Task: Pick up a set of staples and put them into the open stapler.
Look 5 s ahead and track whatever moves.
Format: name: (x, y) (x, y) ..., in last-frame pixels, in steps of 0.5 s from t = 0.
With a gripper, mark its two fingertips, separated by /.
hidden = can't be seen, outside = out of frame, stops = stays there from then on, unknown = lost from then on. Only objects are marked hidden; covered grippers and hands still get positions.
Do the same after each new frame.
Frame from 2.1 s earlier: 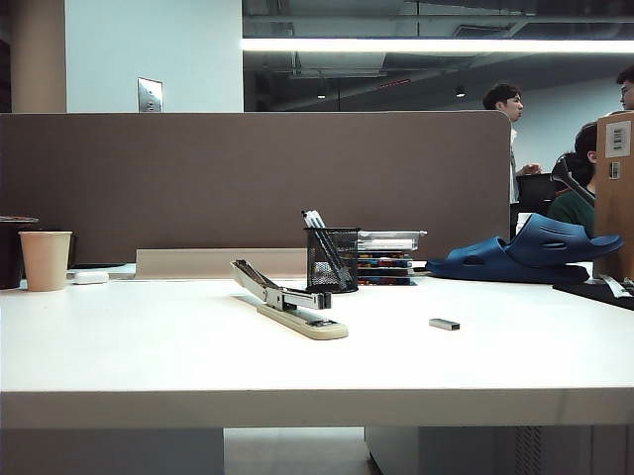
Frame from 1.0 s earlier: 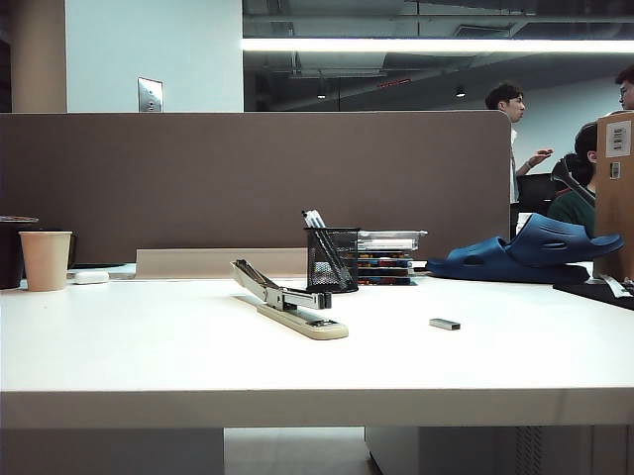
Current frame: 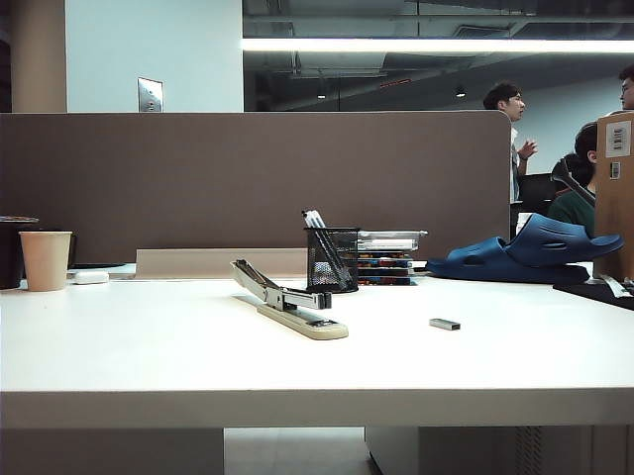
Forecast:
silver strip of staples: (445, 324) (445, 324) (445, 324) (445, 324) (445, 324) (445, 324) (445, 324) (422, 308) (347, 270) (307, 265) (303, 278)
robot's right gripper: outside outside (542, 179)/(561, 185) (426, 254)/(480, 268) (423, 317)/(475, 321) (427, 328)/(465, 327) (435, 332)/(456, 331) (428, 331)/(434, 331) (332, 269)/(338, 271) (304, 276)/(310, 279) (298, 279)/(303, 281)

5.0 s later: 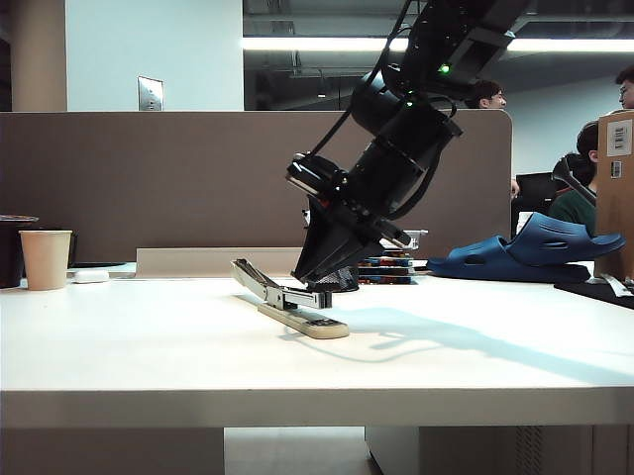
silver strip of staples: (302, 278) (308, 285) (309, 290) (310, 291) (311, 291) (314, 290) (314, 290) (315, 290) (322, 291) (328, 291) (328, 291)
robot's right gripper: (298, 279)/(303, 281) (301, 284)/(307, 287) (303, 286)/(306, 287) (303, 286)/(306, 288) (300, 285)/(309, 289) (307, 278)/(314, 280) (310, 281)/(313, 283) (310, 282)/(314, 284) (320, 288)/(324, 289) (325, 284)/(339, 288) (328, 271)/(344, 275)

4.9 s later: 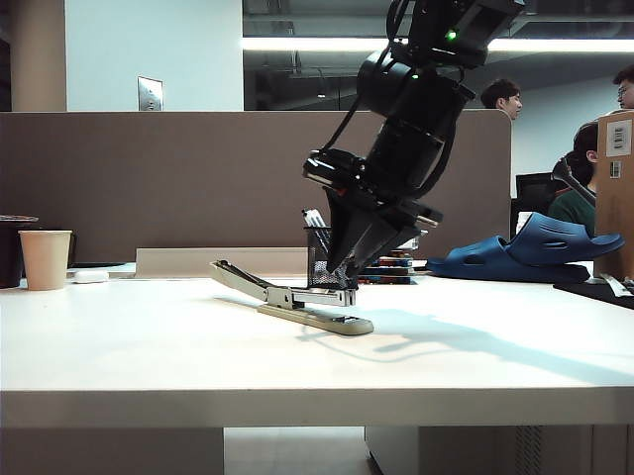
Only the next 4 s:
robot's right gripper: (328, 273)/(345, 278) (355, 228)/(357, 228) (440, 87)/(441, 87) outside outside outside outside outside outside

